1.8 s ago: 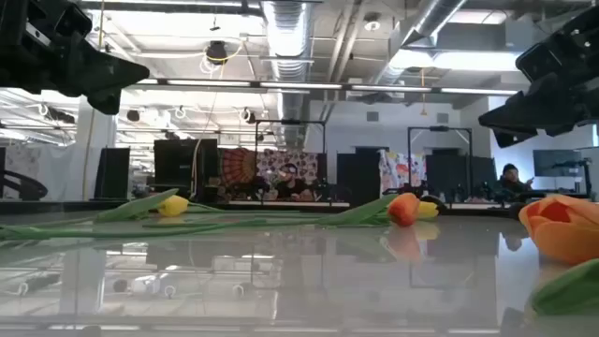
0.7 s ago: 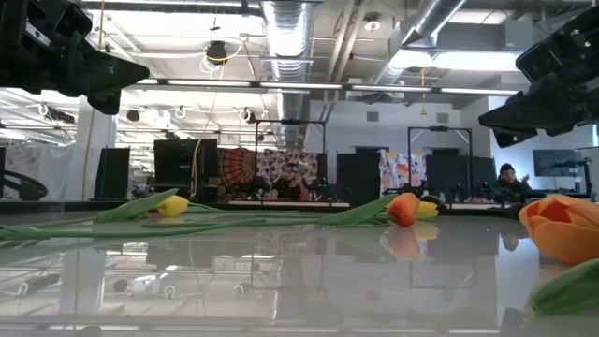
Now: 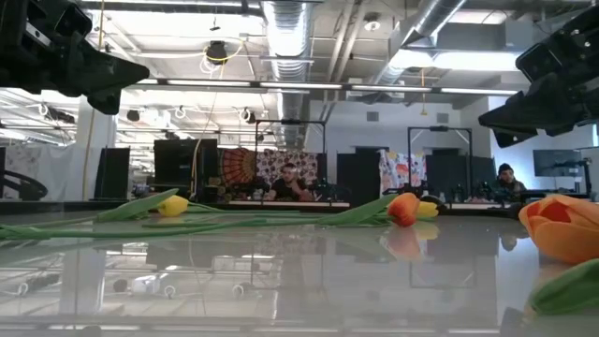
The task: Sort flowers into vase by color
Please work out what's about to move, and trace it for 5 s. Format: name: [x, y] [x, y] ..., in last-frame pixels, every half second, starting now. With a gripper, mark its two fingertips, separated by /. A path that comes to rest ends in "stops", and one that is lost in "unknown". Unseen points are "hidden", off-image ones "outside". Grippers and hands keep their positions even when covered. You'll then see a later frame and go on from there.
robot's left gripper: [146, 73]/[146, 73] [146, 73]/[146, 73] [151, 54]/[151, 54] [155, 56]/[155, 56] [156, 67]/[156, 67] [155, 69]/[155, 69] [152, 78]/[152, 78] [152, 78]/[152, 78] [156, 85]/[156, 85] [156, 91]/[156, 91] [154, 91]/[154, 91]
robot's right gripper: [482, 124]/[478, 126] [482, 124]/[478, 126] [483, 125]/[478, 126] [467, 106]/[463, 104] [447, 78]/[447, 81] [478, 152]/[483, 153] [537, 204]/[550, 200] [520, 230]/[548, 228] [483, 202]/[485, 202] outside outside

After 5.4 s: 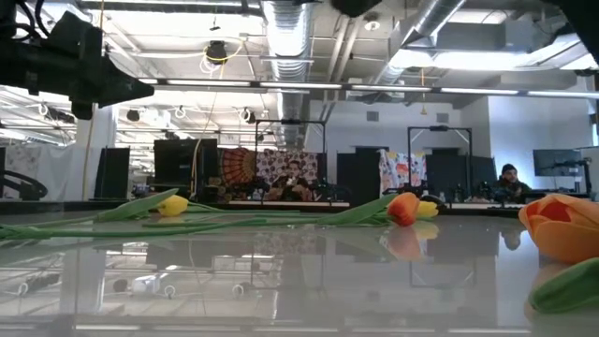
orange tulip: [565, 229] [565, 229] [565, 229] [565, 229] [565, 229] [565, 229] [565, 229] [565, 229] [555, 223] [481, 174] [407, 125]
flower with broad green leaf: [571, 288] [571, 288] [571, 288] [571, 288] [571, 288] [571, 288] [571, 288] [571, 288] [562, 278] [491, 201] [421, 124]
robot's right gripper: outside outside outside outside outside outside/[254, 48] [476, 108]/[435, 126] outside/[548, 178] outside/[525, 221] [597, 254]/[571, 252] [404, 164]/[404, 164]

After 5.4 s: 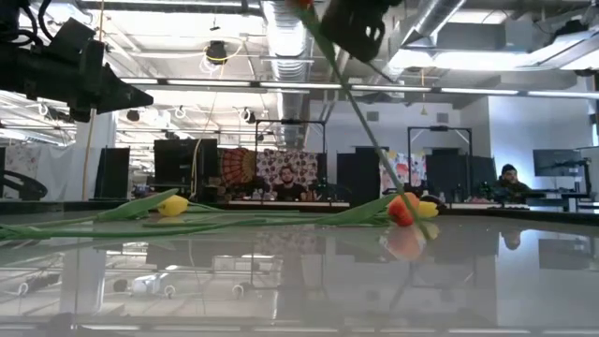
orange tulip: [343, 82] [352, 51] [361, 21] [396, 114] [431, 207] [438, 226] stops
flower with broad green leaf: [360, 57] [376, 37] [391, 17] hidden hidden hidden hidden hidden hidden hidden hidden
robot's right gripper: [328, 31]/[328, 31] [339, 5]/[339, 5] [384, 15]/[384, 15] outside outside outside outside outside outside outside outside

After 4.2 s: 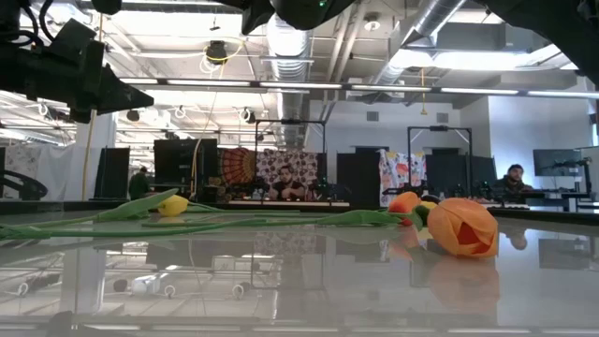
robot's left gripper: [153, 101]/[153, 101] [153, 101]/[153, 101] [153, 101]/[153, 101] [154, 99]/[154, 99] [154, 100]/[154, 100] [154, 100]/[154, 100] [154, 100]/[154, 100] [155, 98]/[155, 98] [155, 97]/[155, 97] [160, 121]/[160, 121] [183, 126]/[183, 126]
robot's right gripper: outside outside outside [127, 13]/[127, 13] outside [192, 54]/[192, 54] outside outside outside [297, 37]/[298, 38] [285, 62]/[286, 63]

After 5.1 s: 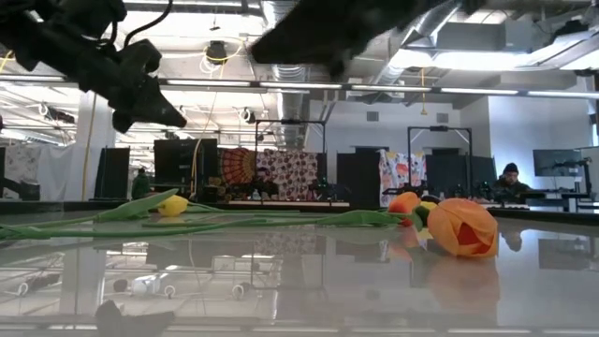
flower with long green stem: [94, 233] [94, 233] [91, 224] [111, 194] [223, 82] [257, 23] [203, 36] [194, 35] [187, 33] [183, 31] hidden
robot's left gripper: [187, 123]/[187, 123] [178, 134]/[178, 134] [172, 141]/[172, 141] [169, 131]/[169, 131] [153, 78]/[153, 78] [158, 66]/[158, 65] [176, 26]/[169, 5] [194, 34]/[191, 12] [194, 12]/outside outside outside
robot's right gripper: [248, 71]/[248, 72] [158, 179]/[160, 180] [210, 229]/[208, 225] [267, 237]/[267, 237] [299, 122]/[299, 122] [253, 12]/[253, 12] [200, 47]/[200, 47] [197, 46]/[197, 47] [192, 46]/[192, 46] [187, 39]/[189, 43] [177, 6]/[180, 32]

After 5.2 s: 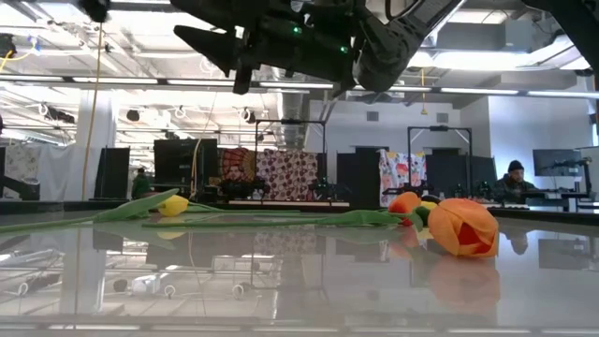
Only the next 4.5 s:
robot's right gripper: [177, 1]/[179, 31] [177, 14]/[179, 42] [175, 31]/[179, 58] [178, 48]/[183, 73] [184, 73]/[190, 95] [186, 77]/[192, 99] [185, 80]/[192, 102] [183, 82]/[190, 104] [185, 93]/[192, 114] [189, 104]/[196, 122]

